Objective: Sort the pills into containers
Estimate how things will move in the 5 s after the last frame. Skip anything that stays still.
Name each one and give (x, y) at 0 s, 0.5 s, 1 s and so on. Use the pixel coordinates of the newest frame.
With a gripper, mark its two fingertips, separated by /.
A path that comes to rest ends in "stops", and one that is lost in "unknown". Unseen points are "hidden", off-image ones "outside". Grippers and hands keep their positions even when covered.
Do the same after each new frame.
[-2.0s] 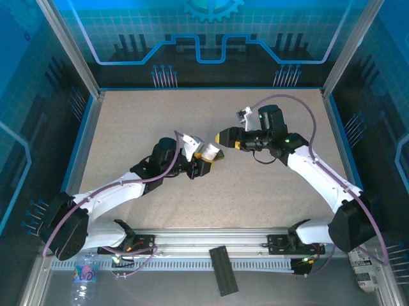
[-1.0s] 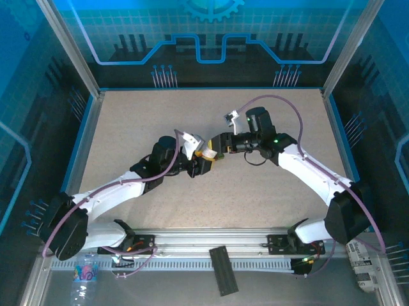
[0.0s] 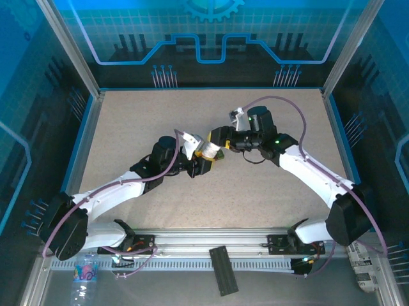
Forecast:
robot's right gripper: (208, 138)/(217, 142) (208, 143)/(213, 144) (211, 146)/(214, 144) (212, 146)/(216, 144) (211, 145)/(215, 143) (208, 146)/(215, 143) (212, 139)/(221, 139) (208, 138)/(216, 140) (212, 142)/(216, 142) (217, 142)/(223, 139) (216, 136)/(226, 139)

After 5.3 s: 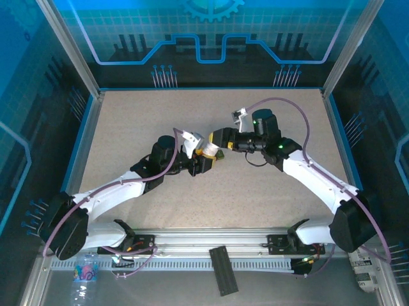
white pill bottle: (208, 152) (208, 154) (210, 156) (208, 151) (206, 151) (204, 151) (196, 151) (188, 152) stops
white bottle cap: (215, 143) (216, 144) (222, 147) (233, 146) (246, 158) (258, 170) (261, 172) stops
red and green pill organizer: (210, 157) (210, 157) (210, 157) (210, 157) (210, 157) (210, 157) (210, 157) (210, 157) (210, 157) (209, 161) (208, 166)
robot's left gripper: (209, 153)/(214, 159) (209, 153)/(214, 159) (212, 156)/(217, 162) (207, 152)/(213, 157) (203, 151)/(209, 157) (203, 151)/(209, 156) (200, 153)/(206, 158) (185, 153)/(193, 156) stops
robot's right gripper: (210, 138)/(220, 141) (210, 141)/(215, 141) (218, 144)/(221, 141) (236, 144)/(242, 144) (258, 162)/(266, 163) (256, 166)/(268, 169) (252, 157)/(267, 160) (224, 143)/(239, 142) (213, 149)/(227, 146) (215, 154)/(229, 151) (219, 156)/(232, 153)

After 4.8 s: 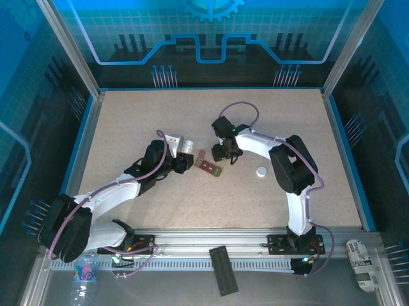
white pill bottle: (185, 151) (185, 151) (185, 150) (185, 150) (186, 150) (187, 153) (190, 158) (192, 161) stops
robot's left gripper: (184, 155)/(192, 157) (184, 154)/(192, 156) (184, 154)/(192, 156) (184, 153)/(192, 155) (184, 153)/(192, 155) (186, 157)/(194, 160) (187, 163)/(195, 166) (189, 166)/(197, 170) (191, 168)/(198, 171) stops
robot's right gripper: (218, 157)/(231, 153) (216, 156)/(232, 151) (210, 171)/(224, 161) (216, 176)/(230, 164) (220, 168)/(236, 159) (218, 156)/(235, 152) (217, 161)/(233, 158) stops

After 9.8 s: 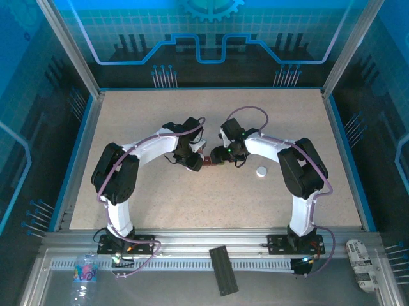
white pill bottle: (195, 163) (194, 163) (194, 163) (195, 163) (195, 163) (194, 163) (194, 163) (195, 162) (194, 154) (196, 142) (197, 131)
robot's left gripper: (189, 165)/(196, 169) (188, 167)/(195, 171) (187, 166)/(195, 170) (188, 166)/(196, 170) (188, 165)/(196, 170) (188, 165)/(196, 170) (187, 167)/(195, 172) (189, 167)/(196, 171) (191, 158)/(199, 162) (196, 140)/(203, 144) (199, 131)/(205, 138)
robot's right gripper: (215, 161)/(230, 159) (215, 161)/(230, 159) (215, 161)/(230, 159) (215, 161)/(230, 159) (215, 161)/(230, 159) (215, 161)/(230, 159) (215, 161)/(230, 159) (215, 161)/(230, 159) (214, 160)/(229, 159) (212, 150)/(228, 149) (243, 152)/(260, 154)

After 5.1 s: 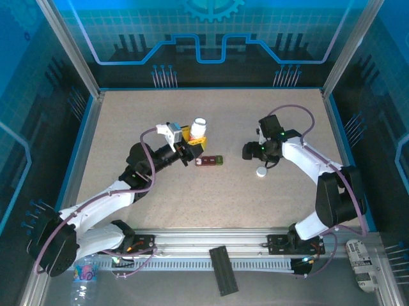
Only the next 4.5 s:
white pill bottle: (197, 131) (197, 132) (197, 132) (197, 132) (197, 134) (199, 138) (203, 145) (206, 150) (209, 155) (209, 157)
white bottle cap: (261, 171) (261, 171) (261, 171) (261, 171) (259, 169) (250, 156) hidden hidden (217, 145) (217, 148)
robot's left gripper: (199, 131)/(205, 138) (199, 130)/(205, 138) (199, 130)/(205, 139) (199, 130)/(205, 139) (199, 132)/(205, 141) (201, 136)/(207, 145) (203, 143)/(209, 151) (205, 147)/(210, 155) (208, 153)/(213, 162) (208, 154)/(213, 163)
robot's right gripper: (246, 155)/(264, 157) (252, 165)/(269, 167) (255, 171)/(269, 172) (255, 172)/(268, 172) (257, 172)/(265, 172) (243, 150)/(250, 149) (230, 131)/(237, 130) (223, 138)/(229, 136) (217, 142)/(222, 140) (216, 147)/(221, 145)

